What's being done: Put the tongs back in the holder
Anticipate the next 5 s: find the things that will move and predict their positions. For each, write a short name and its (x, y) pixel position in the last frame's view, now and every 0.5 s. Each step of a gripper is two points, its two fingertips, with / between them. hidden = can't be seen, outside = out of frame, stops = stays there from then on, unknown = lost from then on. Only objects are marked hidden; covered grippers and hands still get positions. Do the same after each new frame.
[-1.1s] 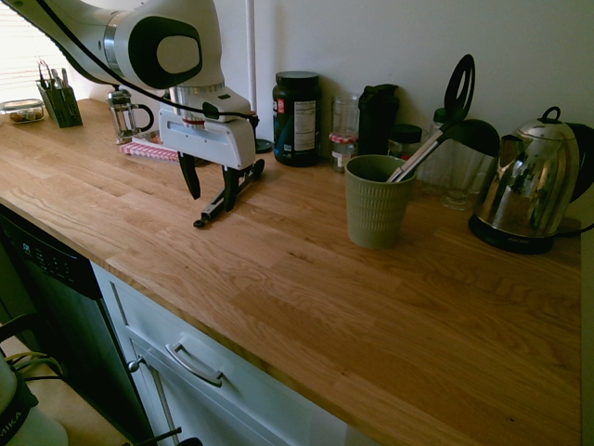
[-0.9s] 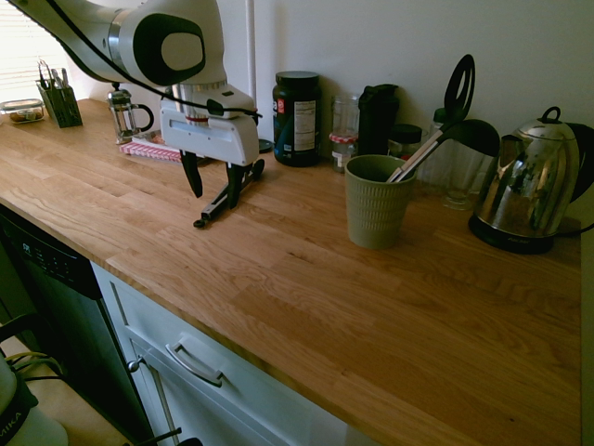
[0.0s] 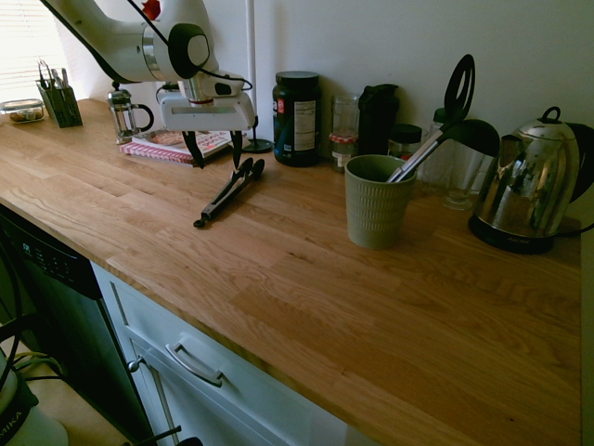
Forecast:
black and steel tongs: (232, 190) (232, 190) (230, 189) (228, 188) (229, 188) (242, 160) (276, 92) (330, 53) (389, 49) (413, 62) (414, 86)
robot gripper: (201, 168)/(237, 169) (206, 178)/(241, 178) (211, 182)/(232, 181) (220, 181)/(230, 181) (226, 182)/(231, 182) (240, 154)/(245, 154) (274, 84)/(280, 83) (332, 38)/(338, 36) (393, 27)/(398, 23) (413, 50)/(419, 45) (410, 85)/(417, 78)

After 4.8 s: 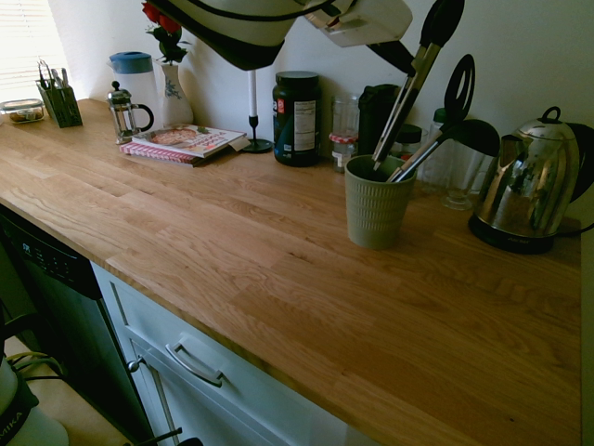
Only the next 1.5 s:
black and steel tongs: (415, 76) (412, 101) (409, 126) (407, 142)
robot gripper: (411, 75)/(417, 70) (408, 99)/(417, 90) (404, 122)/(417, 111) (402, 138)/(418, 125)

